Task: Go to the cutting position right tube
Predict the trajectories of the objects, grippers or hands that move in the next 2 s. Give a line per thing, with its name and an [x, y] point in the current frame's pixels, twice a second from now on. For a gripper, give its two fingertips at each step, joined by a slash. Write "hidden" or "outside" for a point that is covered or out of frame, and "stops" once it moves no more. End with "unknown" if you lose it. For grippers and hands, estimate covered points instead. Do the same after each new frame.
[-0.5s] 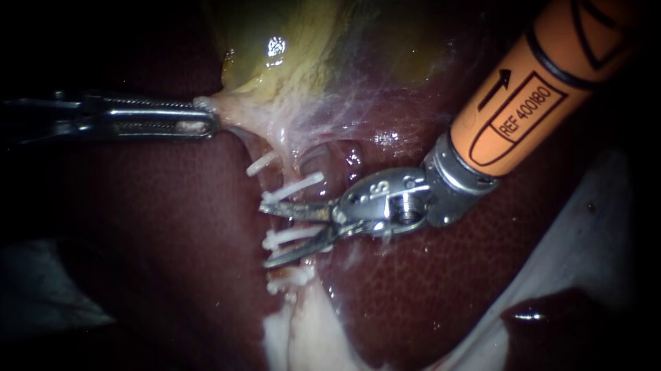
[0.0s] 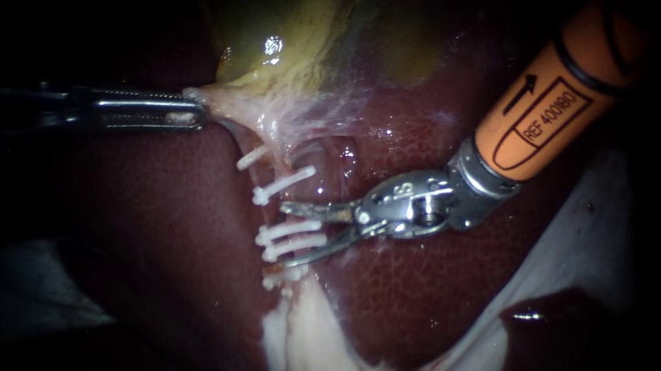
right gripper: [280, 206]/[278, 266] [293, 194]/[295, 245] [282, 196]/[288, 243] [246, 200]/[253, 246] [224, 197]/[229, 241]

